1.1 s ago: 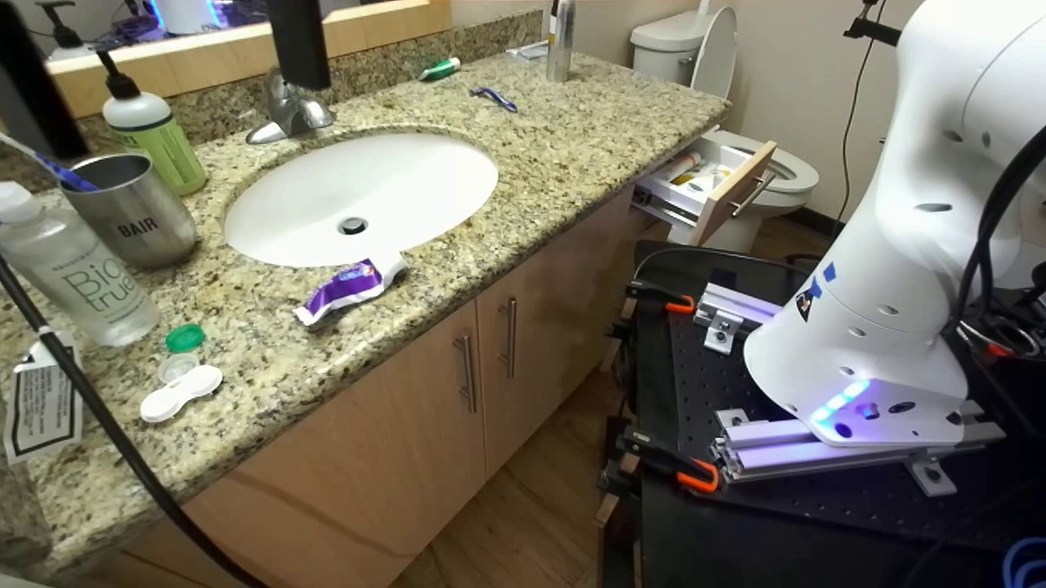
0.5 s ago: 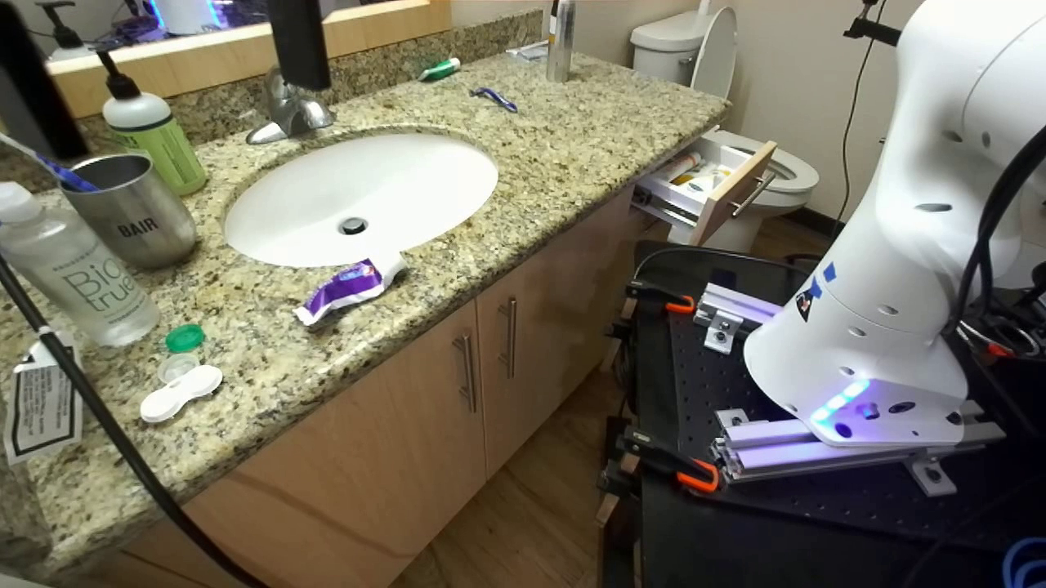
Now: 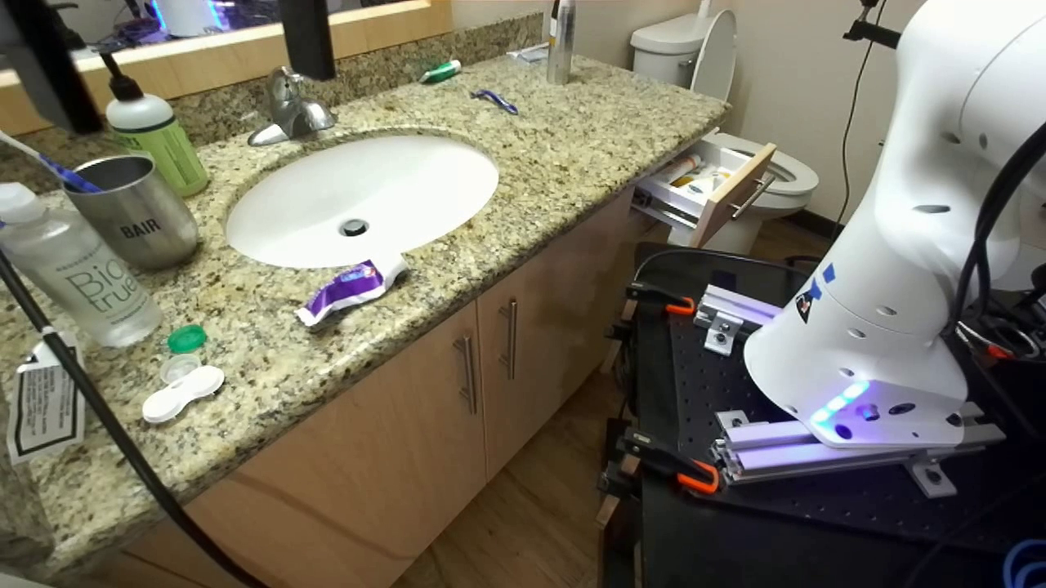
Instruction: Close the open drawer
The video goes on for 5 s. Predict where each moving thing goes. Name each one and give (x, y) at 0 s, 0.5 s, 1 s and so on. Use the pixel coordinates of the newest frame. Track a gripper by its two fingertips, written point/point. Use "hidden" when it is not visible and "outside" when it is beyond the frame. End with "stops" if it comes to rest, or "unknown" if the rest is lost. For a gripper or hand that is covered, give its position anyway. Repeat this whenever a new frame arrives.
robot gripper: (80, 127)/(314, 75) outside outside outside outside (626, 23)/(709, 28) (703, 92)/(771, 96) (709, 132)/(762, 141) (713, 163)/(751, 177) (763, 163)/(785, 183) (751, 184)/(759, 209)

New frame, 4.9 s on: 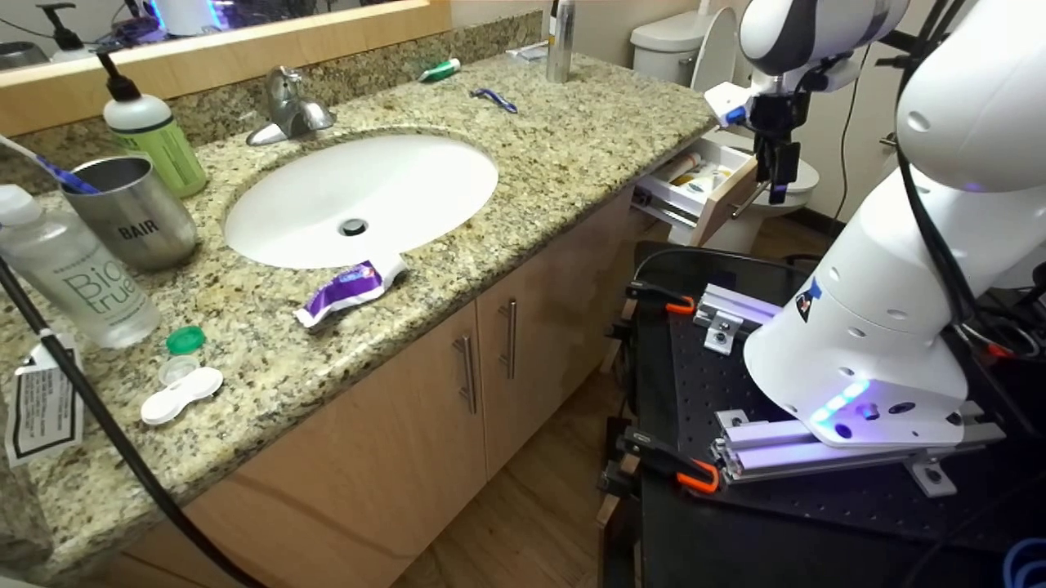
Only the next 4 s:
wooden drawer with metal handle: (704, 185) (684, 181) (652, 173) (642, 170) stops
robot gripper: (763, 180)/(776, 203) (718, 195)/(714, 225) (682, 185)/(667, 212) (670, 179)/(655, 207) (685, 173)/(679, 201) (682, 182)/(695, 213) (698, 176)/(711, 209) (704, 186)/(717, 217) (706, 178)/(704, 207)

